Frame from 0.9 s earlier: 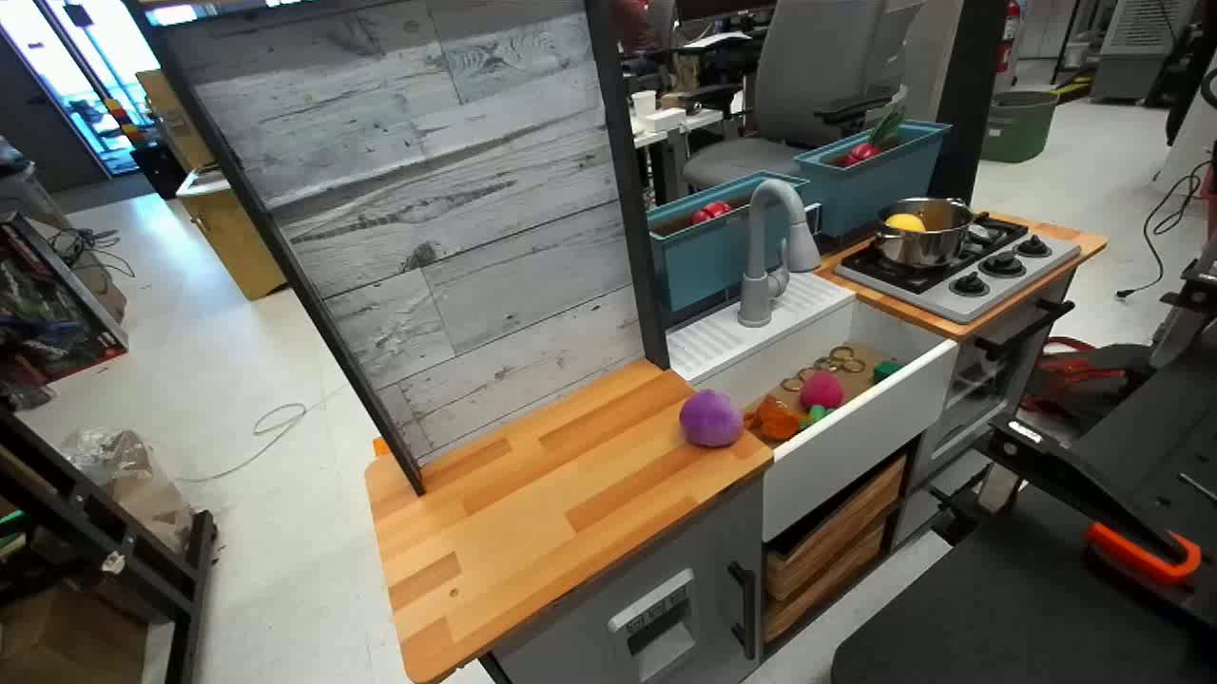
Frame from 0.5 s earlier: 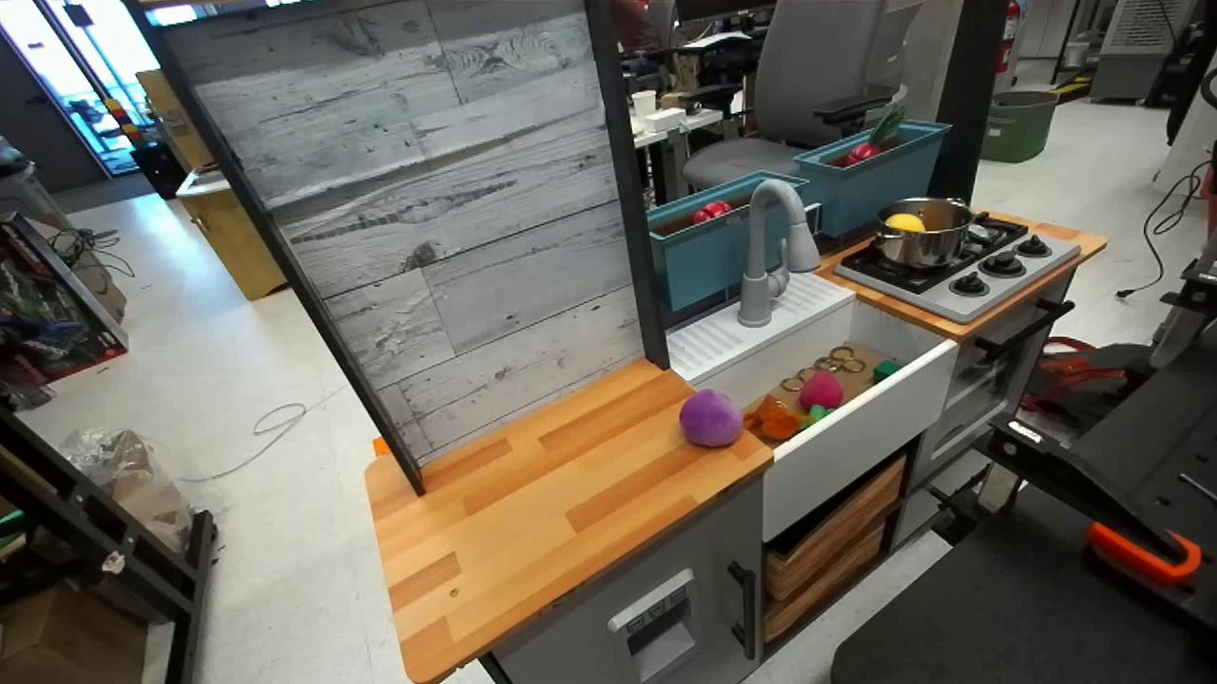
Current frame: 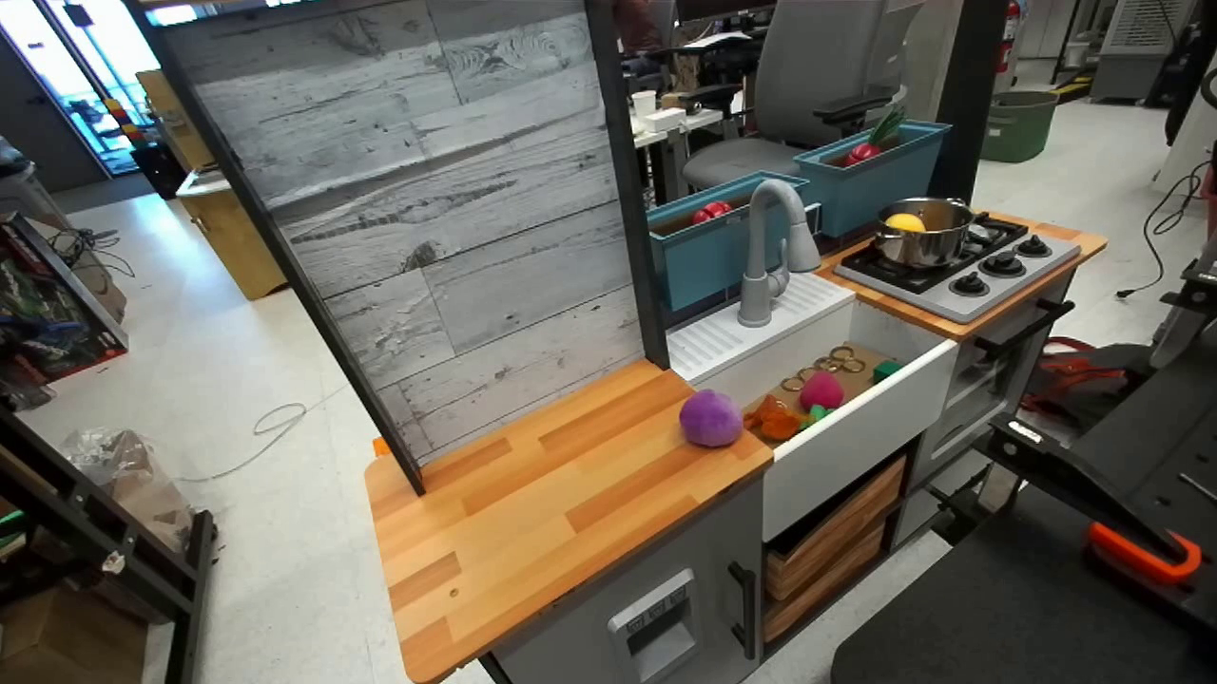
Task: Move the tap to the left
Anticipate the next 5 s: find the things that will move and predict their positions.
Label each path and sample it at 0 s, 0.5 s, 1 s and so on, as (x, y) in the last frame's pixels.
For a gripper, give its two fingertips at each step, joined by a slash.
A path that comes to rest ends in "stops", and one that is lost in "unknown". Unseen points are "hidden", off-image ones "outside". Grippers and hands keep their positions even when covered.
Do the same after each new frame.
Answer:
gripper: outside outside outside/(921, 34) (957, 127)/(866, 155) (912, 184)/(833, 209) (867, 227)/(799, 257) (837, 243)/(775, 277) (808, 246)/(750, 281) (803, 249)/(744, 281) (737, 271)/(675, 295) (697, 287)/(635, 313)

